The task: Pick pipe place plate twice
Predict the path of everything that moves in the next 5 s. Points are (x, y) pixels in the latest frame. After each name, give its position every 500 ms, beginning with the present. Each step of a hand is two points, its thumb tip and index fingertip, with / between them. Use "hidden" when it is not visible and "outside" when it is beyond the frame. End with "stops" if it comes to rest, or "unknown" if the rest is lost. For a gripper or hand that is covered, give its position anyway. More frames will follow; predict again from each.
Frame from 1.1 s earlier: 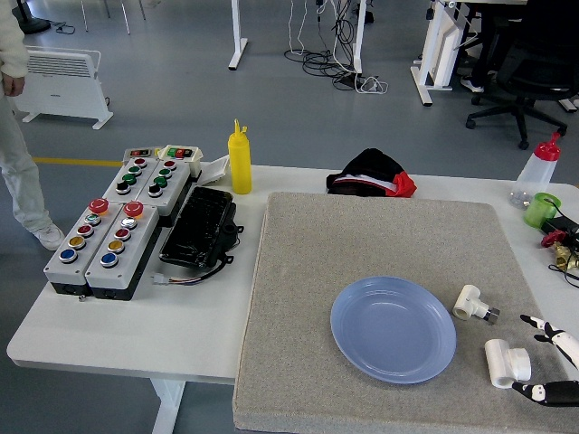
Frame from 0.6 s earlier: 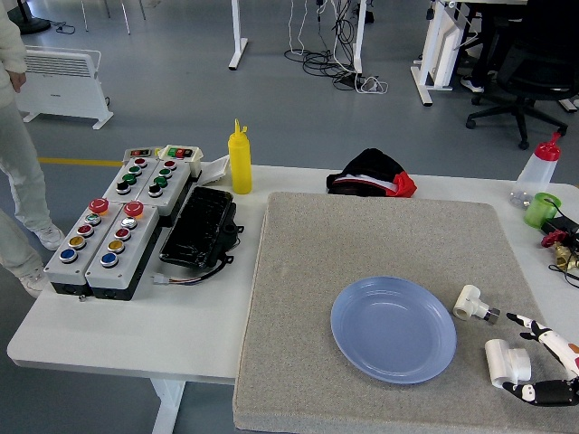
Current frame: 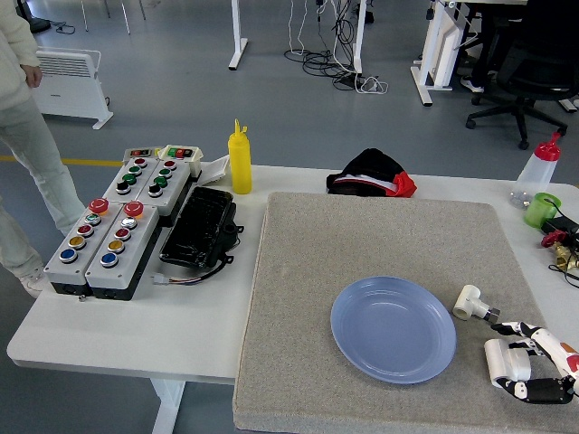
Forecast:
white plastic tee pipe fitting: (506, 363) (506, 347) (433, 303) (399, 314) (403, 310) stops
white pipe valve with metal knob: (473, 305) (473, 305) (473, 305) (473, 305) (473, 305) (473, 305) (473, 305) (474, 305) (476, 304) (478, 295) (455, 271)
black and white robot hand: (498, 381)/(492, 326) (502, 363)/(489, 320) (431, 322)/(417, 278) (407, 318)/(394, 286) (429, 308)/(421, 259) (459, 305)/(454, 254) (466, 318)/(463, 268) (461, 321)/(459, 272) (457, 316)/(457, 271) (461, 301)/(458, 268) (439, 279)/(432, 246)

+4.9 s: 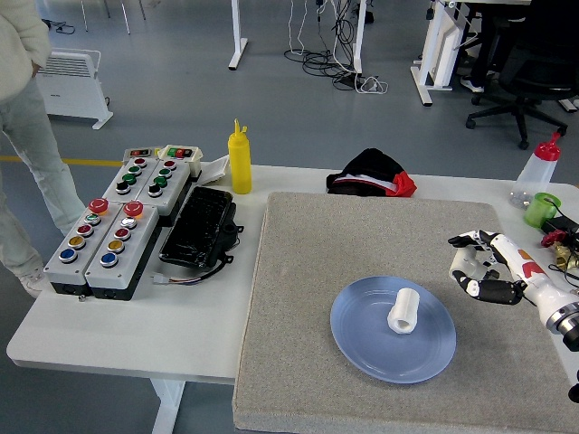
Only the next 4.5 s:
white pipe valve with metal knob: (470, 266) (404, 291) (387, 323) (381, 352) stops
black and white robot hand: (454, 273)/(450, 241) (390, 302)/(377, 265) (379, 324)/(361, 269) (396, 304)/(383, 247) (469, 219)/(465, 191) outside outside outside outside outside

